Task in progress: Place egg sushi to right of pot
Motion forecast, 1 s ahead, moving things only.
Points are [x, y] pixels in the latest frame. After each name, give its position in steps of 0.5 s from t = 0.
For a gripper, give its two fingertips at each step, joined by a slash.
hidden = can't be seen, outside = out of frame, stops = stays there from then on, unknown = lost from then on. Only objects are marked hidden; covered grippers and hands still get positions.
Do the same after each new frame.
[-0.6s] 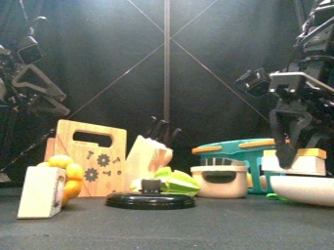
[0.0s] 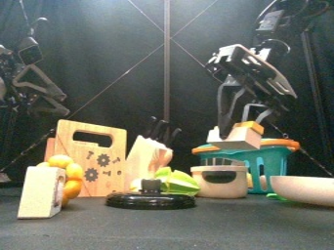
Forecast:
wooden egg sushi toy: [236, 136] [261, 138] [276, 152]
right gripper: [223, 138]/[241, 137] [249, 145]/[260, 142] [270, 159]/[274, 156]

